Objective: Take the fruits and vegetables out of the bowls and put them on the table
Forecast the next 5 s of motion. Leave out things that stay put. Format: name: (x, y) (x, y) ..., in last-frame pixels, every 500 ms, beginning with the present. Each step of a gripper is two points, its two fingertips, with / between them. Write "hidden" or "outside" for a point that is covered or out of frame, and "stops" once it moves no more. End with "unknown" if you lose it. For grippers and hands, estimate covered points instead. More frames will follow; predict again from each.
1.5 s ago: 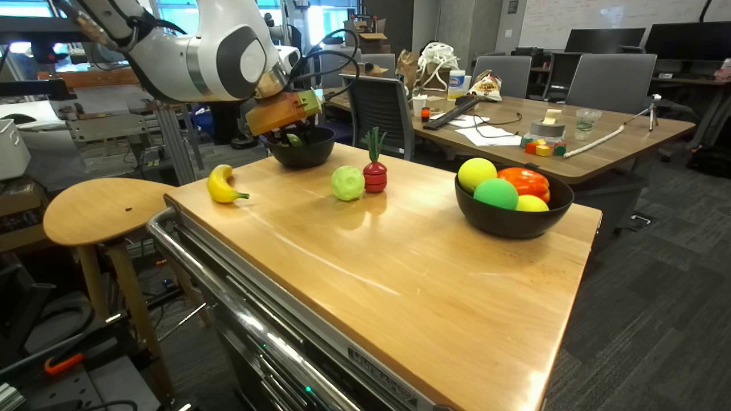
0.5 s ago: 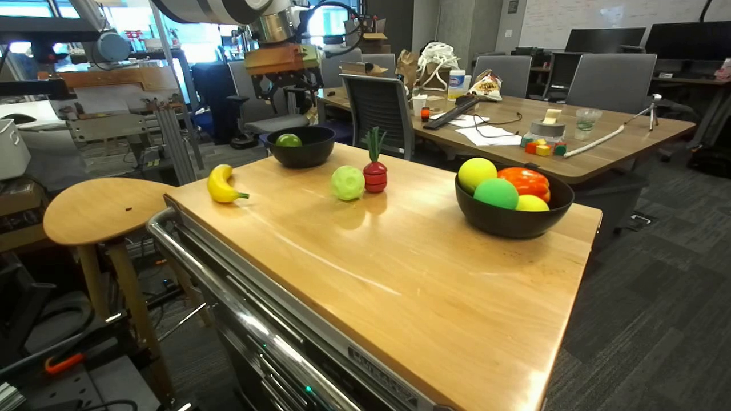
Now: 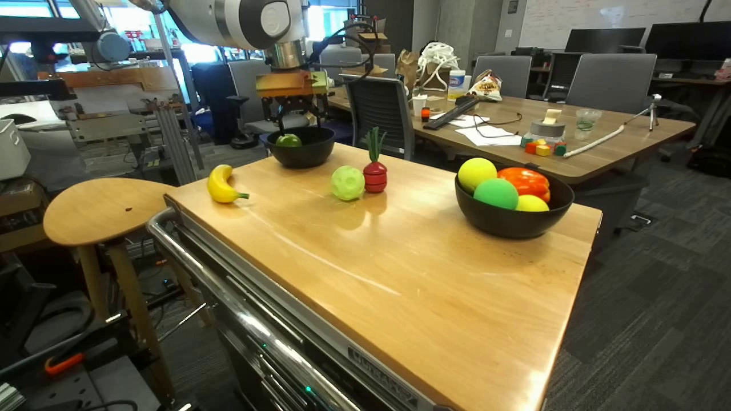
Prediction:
green avocado: (289, 144) (298, 144) (307, 144) (310, 138) (287, 111) (260, 93) (248, 112) (263, 160) (283, 180) (292, 197) (296, 209)
gripper: (319, 132)/(285, 135) (311, 137)/(278, 139) (316, 147)/(288, 148) (331, 149)/(305, 150) (309, 117)/(283, 118) (268, 85)/(238, 90) (268, 106)/(231, 114) (284, 153)/(246, 164) (303, 172)/(266, 184) (312, 167)/(263, 180) (327, 91)/(272, 102)

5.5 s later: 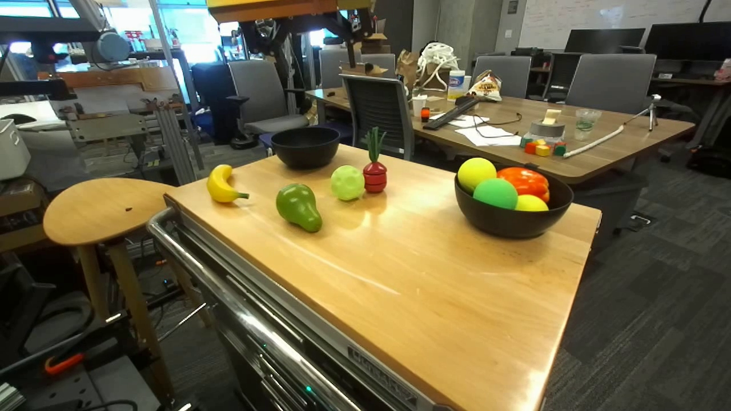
green ball: (496, 198) (496, 198) (496, 198) (496, 198) (496, 198) (496, 197) (500, 196) (509, 195) (522, 197) stops
yellow ball: (477, 176) (477, 176) (477, 176) (477, 176) (477, 176) (478, 177) (478, 182) (477, 190) (482, 194) stops
yellow ball: (529, 212) (529, 212) (529, 212) (529, 212) (529, 212) (530, 212) (534, 210) (538, 209) (546, 210) stops
gripper: (349, 64)/(289, 73) (390, 52)/(326, 66) (501, 77)/(427, 87) (500, 88)/(428, 94) (498, 138)/(437, 132) (509, 163)/(453, 155) (525, 178)/(471, 166) (526, 190)/(475, 176) (529, 193)/(490, 182) (572, 188)/(507, 179) (559, 199)/(495, 187)

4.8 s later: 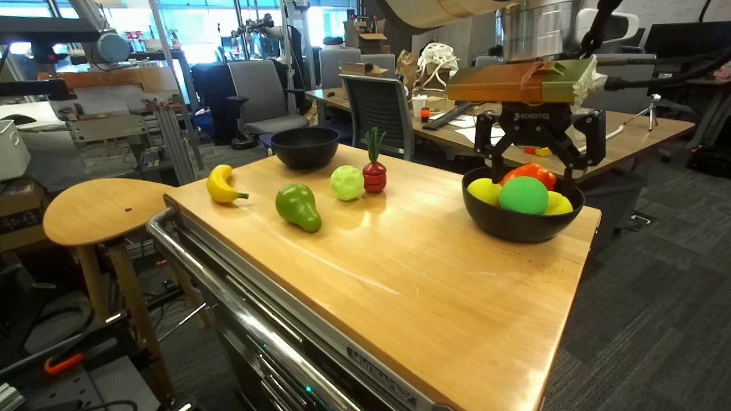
green ball: (523, 198) (516, 195) (497, 162) (450, 163) (428, 212) (420, 219) stops
gripper: (566, 194)/(500, 183) (542, 209)/(499, 199) (520, 174)/(485, 168) (459, 160)/(425, 155) (443, 217)/(411, 217) (452, 212)/(397, 220) (468, 137)/(402, 137) (525, 97)/(457, 90) (518, 134)/(455, 117) (510, 163)/(458, 136) (497, 178)/(458, 146)

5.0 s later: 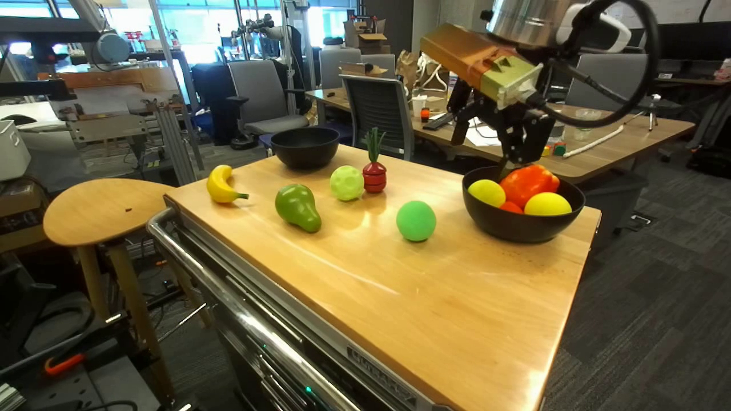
yellow ball: (487, 198) (487, 198) (487, 198) (486, 198) (485, 198) (485, 200) (480, 187) (457, 170) (425, 191) (419, 208) (442, 210)
gripper: (497, 178)/(458, 146) (480, 188)/(464, 151) (497, 179)/(491, 140) (512, 194)/(507, 155) (486, 215)/(483, 181) (481, 221)/(480, 198) (480, 207)/(475, 185) (465, 190)/(447, 168) (425, 211)/(399, 191) (437, 225)/(401, 212) (461, 230)/(423, 214)

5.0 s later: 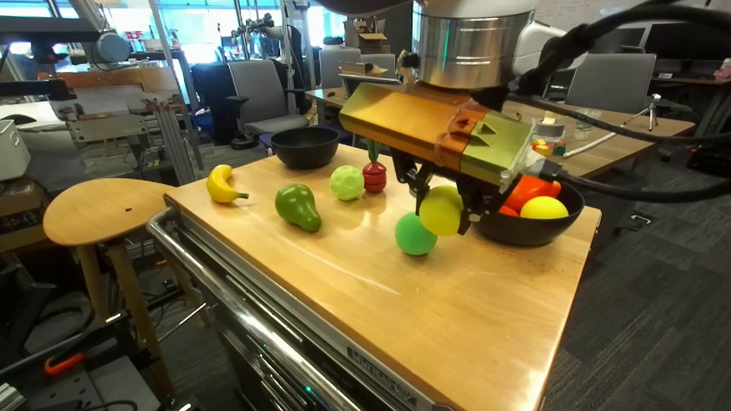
yellow ball: (442, 210) (472, 210) (482, 229) (491, 249) (493, 261) stops
gripper: (461, 230)/(423, 214) (491, 231)/(451, 211) (498, 264)/(464, 239) (519, 283)/(470, 248) (546, 180)/(471, 163) (552, 146)/(480, 136) (559, 167)/(487, 154) (579, 205)/(507, 190) (580, 210)/(513, 198) (606, 198)/(530, 194) (580, 186)/(511, 186)

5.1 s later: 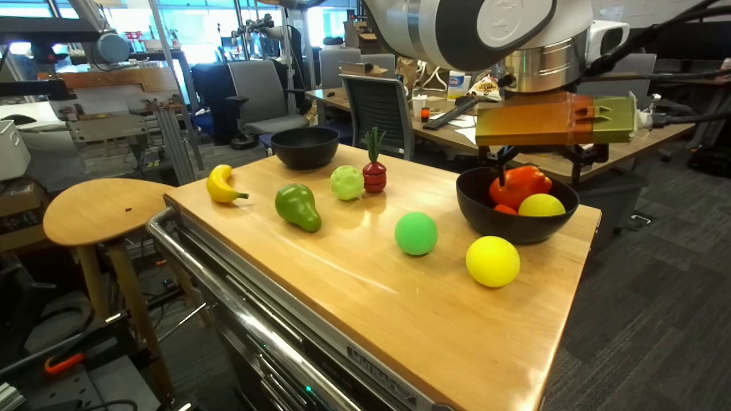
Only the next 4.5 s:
yellow ball: (541, 213) (541, 214) (541, 215) (528, 211) (521, 200) (500, 159) (410, 183) (392, 212) (393, 187) (415, 185)
red bell pepper: (521, 186) (521, 186) (520, 188) (511, 187) (503, 182) (487, 186) stops
small red fruit: (505, 215) (505, 215) (505, 215) (496, 212) (490, 210) (495, 212) stops
gripper: (573, 184)/(506, 184) (559, 190)/(496, 190) (571, 209)/(504, 206) (548, 225)/(497, 220) (536, 217)/(502, 214) (529, 166)/(492, 172) (428, 191)/(397, 194) (416, 211)/(371, 214) (445, 142)/(384, 154) (506, 71)/(434, 78)

